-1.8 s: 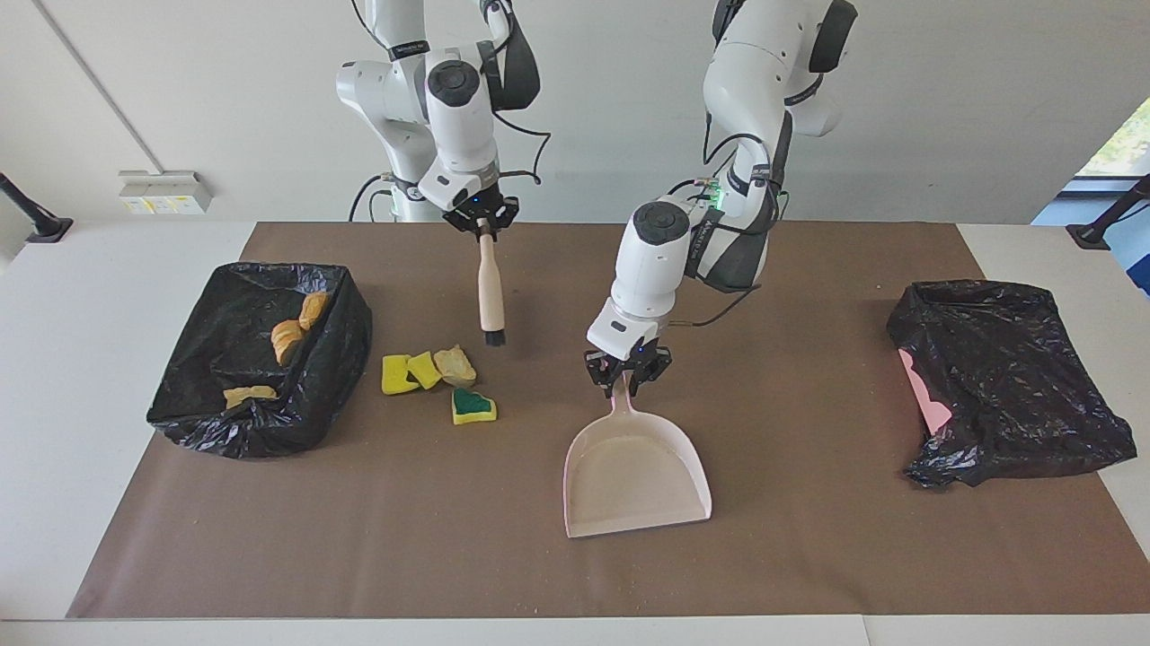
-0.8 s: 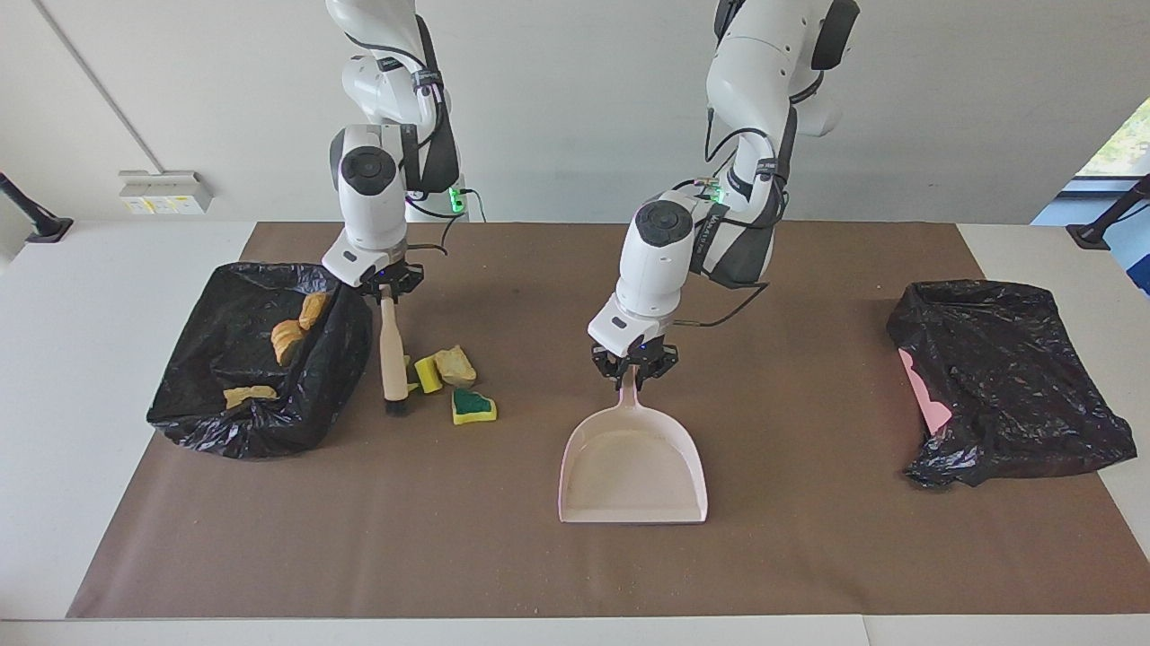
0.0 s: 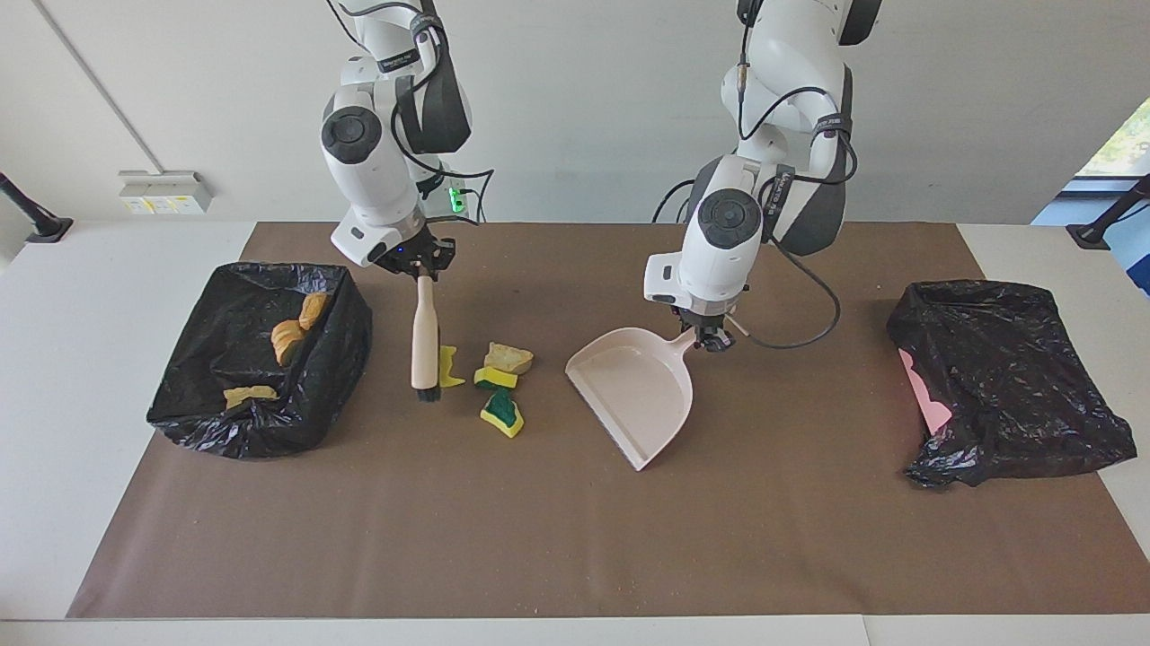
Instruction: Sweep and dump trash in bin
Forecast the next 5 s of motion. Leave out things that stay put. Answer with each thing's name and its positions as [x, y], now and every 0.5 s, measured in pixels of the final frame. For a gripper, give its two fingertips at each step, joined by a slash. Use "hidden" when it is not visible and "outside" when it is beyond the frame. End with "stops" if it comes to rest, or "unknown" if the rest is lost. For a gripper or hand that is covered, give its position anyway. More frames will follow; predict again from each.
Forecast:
beige hand brush: [426, 336] [422, 341] [483, 334] [505, 318] [500, 323] [450, 376] [532, 336] [558, 318] [529, 323] [516, 311] [559, 269]
pink dustpan: [634, 389] [624, 373] [609, 364] [610, 361] [611, 359] [611, 359] [613, 355] [613, 355] [618, 354] [669, 343] [858, 317]
yellow sponge: [446, 366] [442, 370] [501, 361] [527, 358] [544, 354] [539, 352] [562, 338] [583, 332] [586, 341] [636, 327] [822, 301]
yellow sponge: [496, 377] [496, 377] [532, 379] [548, 380] [559, 379] [559, 379] [617, 368] [632, 364] [636, 366] [690, 357] [894, 328]
green and yellow sponge: [501, 413] [501, 413] [512, 411] [517, 408] [521, 407] [521, 407] [579, 390] [594, 382] [598, 382] [649, 372] [852, 344]
piece of bread: [509, 359] [509, 359] [526, 354] [558, 349] [589, 345] [589, 345] [595, 339] [612, 334] [618, 335] [671, 323] [853, 295]
robot's left gripper: [688, 332]/[699, 345] [679, 329]/[687, 342] [669, 326]/[675, 339] [669, 323]/[676, 336] [669, 323]/[676, 335] [670, 322]/[676, 335] [671, 320]/[677, 332] [672, 320]/[678, 333] [689, 325]/[695, 338] [774, 300]/[781, 314] [933, 277]/[944, 291]
robot's right gripper: [421, 279]/[435, 278] [418, 288]/[431, 287] [475, 281]/[487, 279] [519, 257]/[531, 254] [467, 269]/[481, 267] [435, 330]/[449, 326] [505, 286]/[517, 281] [534, 267]/[545, 262] [482, 279]/[495, 275] [530, 243]/[543, 243] [556, 223]/[568, 223]

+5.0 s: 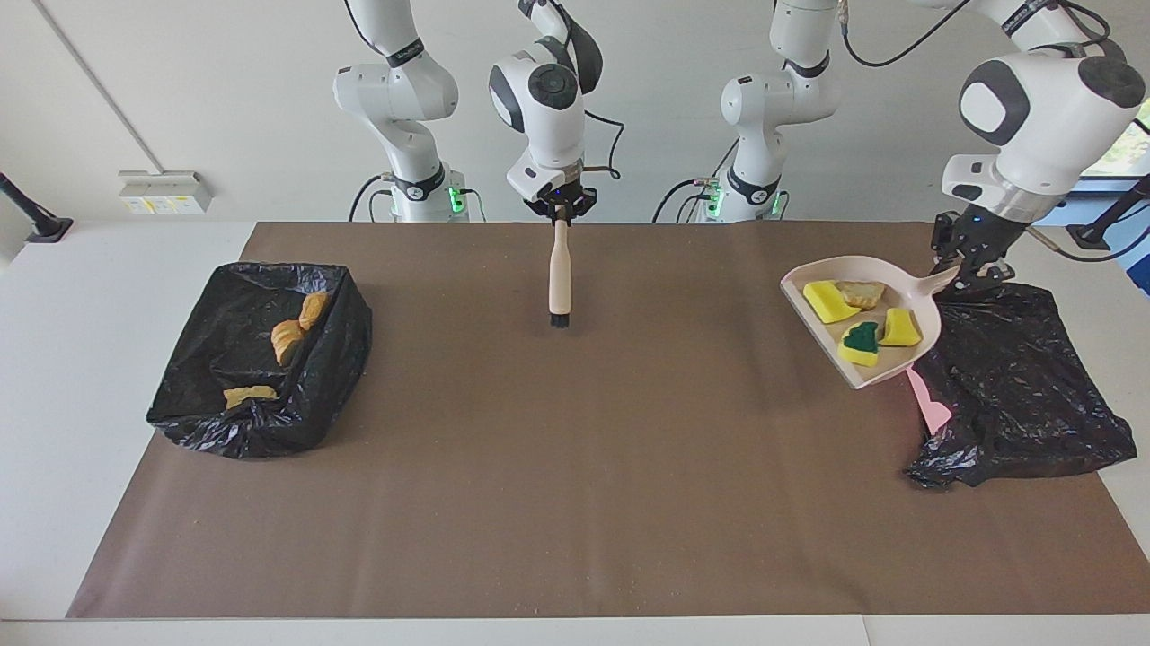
pink dustpan: [864, 316] [1001, 303] [1064, 314] [1085, 316] [1105, 277] [990, 321] [860, 367] [744, 394] [643, 424] [608, 445] [595, 455]
yellow sponge: [828, 300] [957, 290] [1000, 307] [992, 341] [972, 350] stops
yellow sponge: [900, 327] [1046, 306] [1095, 316] [1080, 319] [1016, 314] stops
green and yellow sponge: [859, 343] [1003, 326] [1053, 338] [1046, 348] [1019, 348] [1008, 346] stops
piece of bread: [859, 294] [987, 279] [1032, 290] [1024, 300] [962, 307] stops
robot's left gripper: [937, 276]/[949, 290] [1078, 244]/[1096, 255] outside outside outside [1048, 246]/[1068, 257] [897, 289]/[916, 297] [741, 317]/[759, 321] [634, 347]/[652, 348] [587, 386]/[604, 386] [564, 388]/[581, 388]
robot's right gripper: [556, 223]/[568, 223] [560, 235]/[572, 235] [570, 244]/[581, 243] [558, 254]/[598, 250] [520, 283]/[569, 277] [504, 274]/[557, 268] [461, 242]/[522, 238] [445, 235]/[507, 231] [297, 227]/[363, 226] [253, 206]/[319, 207] [256, 205]/[323, 204]

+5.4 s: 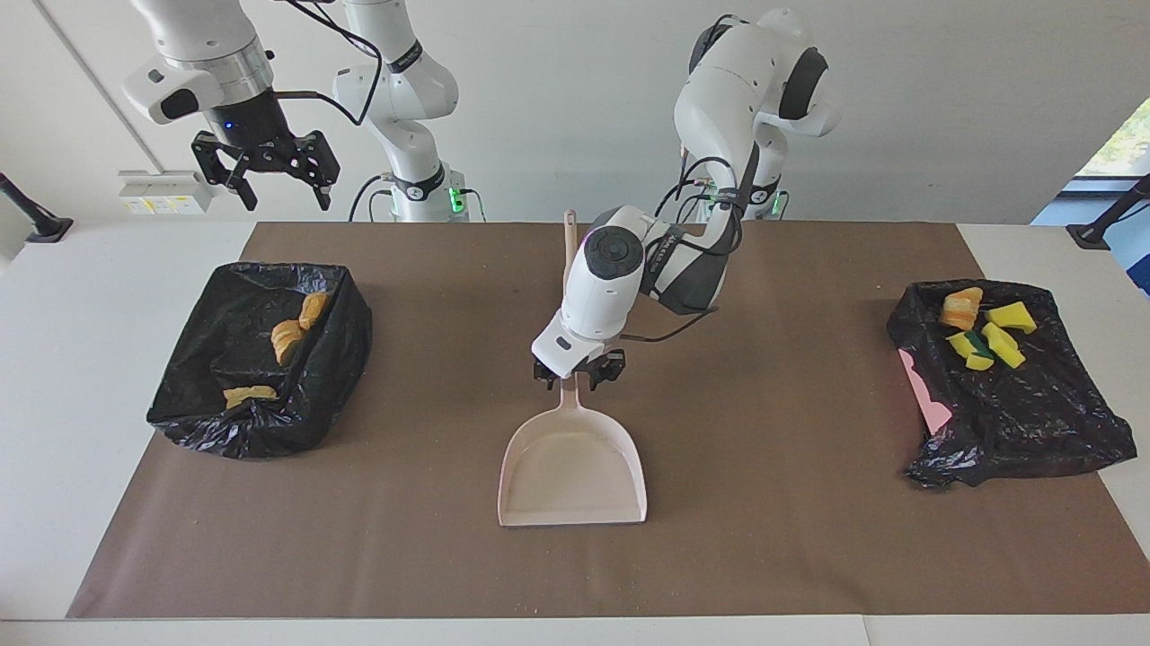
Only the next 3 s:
robot's left gripper: [551, 386]/[591, 386] [601, 343]/[654, 340] [741, 283]/[800, 284] [861, 203]/[926, 208] [885, 182]/[953, 188] [890, 182]/[958, 187] [897, 183]/[966, 187]

